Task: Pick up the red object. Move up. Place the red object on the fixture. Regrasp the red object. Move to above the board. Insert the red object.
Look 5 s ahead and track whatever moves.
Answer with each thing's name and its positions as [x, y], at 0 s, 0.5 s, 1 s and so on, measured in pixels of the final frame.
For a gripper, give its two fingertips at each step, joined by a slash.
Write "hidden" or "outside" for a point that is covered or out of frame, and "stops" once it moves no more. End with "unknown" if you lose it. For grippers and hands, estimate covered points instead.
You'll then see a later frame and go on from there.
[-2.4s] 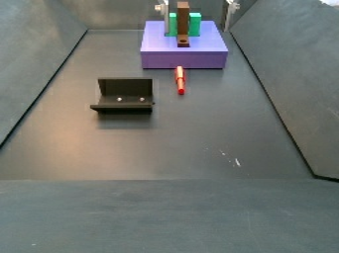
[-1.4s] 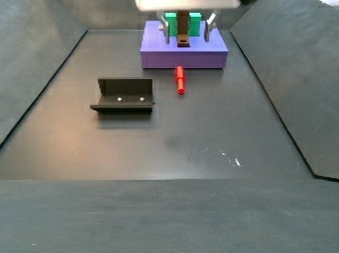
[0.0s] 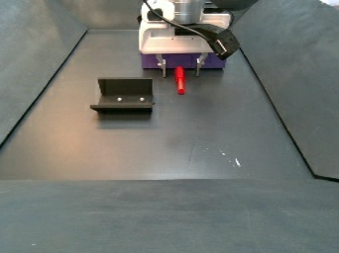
red peg: [180, 79] [183, 79] [181, 80] [182, 78] [181, 76] [180, 63] [171, 49] [155, 49] [141, 67] [130, 75] [124, 75]
gripper: [164, 74]/[194, 73] [170, 74]/[189, 74] [171, 75]/[185, 75] [172, 73]/[186, 73] [172, 72]/[186, 71] [172, 55]/[187, 55] [161, 42]/[177, 43] [146, 39]/[162, 39] [132, 58]/[149, 58] [119, 62]/[136, 62] [112, 65]/[128, 66]

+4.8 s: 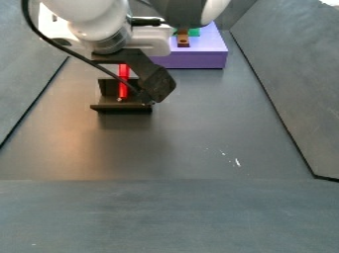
red peg: [124, 74] [123, 76] [123, 79] stops
gripper: [114, 60]/[131, 61] [113, 68]/[129, 69] [112, 66]/[129, 67] [112, 69]/[129, 69] [99, 63]/[136, 64] [97, 61]/[136, 60] [96, 62]/[135, 59] [92, 54]/[131, 54] [92, 49]/[133, 55] [95, 48]/[135, 56] [98, 53]/[137, 59]

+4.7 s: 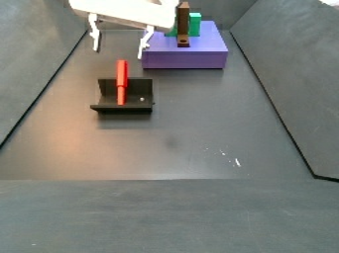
red peg: [122, 81] [122, 81] [122, 81] [122, 81] [122, 81] [122, 81] [122, 81] [123, 81] [122, 80] [121, 80] [114, 50]
gripper: [97, 51]/[137, 59] [96, 58]/[134, 63] [95, 61]/[133, 66] [95, 67]/[133, 69] [96, 70]/[134, 72] [99, 69]/[138, 71] [102, 72]/[140, 74] [113, 74]/[130, 74] [112, 73]/[129, 74] [112, 73]/[129, 74] [104, 43]/[123, 44]

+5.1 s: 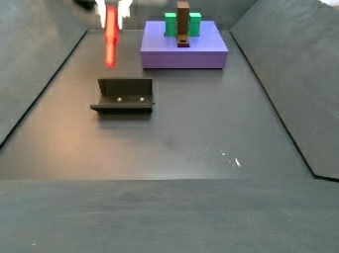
red peg: [111, 35] hidden hidden hidden hidden hidden [182, 0] [183, 4] [184, 13] [184, 16] [183, 19]
gripper: [102, 33]/[122, 34] outside outside outside outside outside outside outside [175, 3]/[190, 4] [173, 11]/[188, 11] [174, 11]/[189, 12]

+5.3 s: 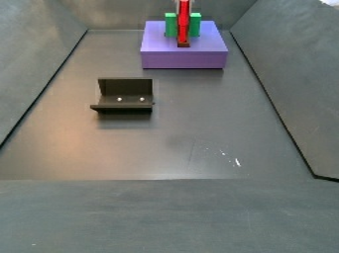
red peg: [183, 21] [184, 21] [186, 21] [185, 26] [184, 28] stops
gripper: [175, 12]/[189, 12] [175, 12]/[190, 12] [178, 13]/[192, 13] [177, 19]/[191, 19] [175, 24]/[189, 25] [175, 25]/[189, 25] [176, 24]/[190, 24] [175, 21]/[189, 22] [175, 24]/[188, 24] stops

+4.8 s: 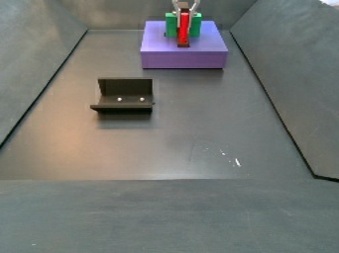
red peg: [183, 31] [183, 30] [184, 23] [183, 29] [183, 30] [183, 28] [183, 25] [182, 22] [184, 22] [187, 22] [185, 29]
gripper: [175, 25]/[189, 26] [175, 24]/[189, 25] [175, 18]/[189, 19] [175, 24]/[189, 25] [175, 23]/[189, 24] [175, 22]/[189, 23] [174, 20]/[188, 21] [173, 15]/[188, 16] [177, 16]/[191, 17] [178, 14]/[192, 14] [175, 22]/[189, 22]

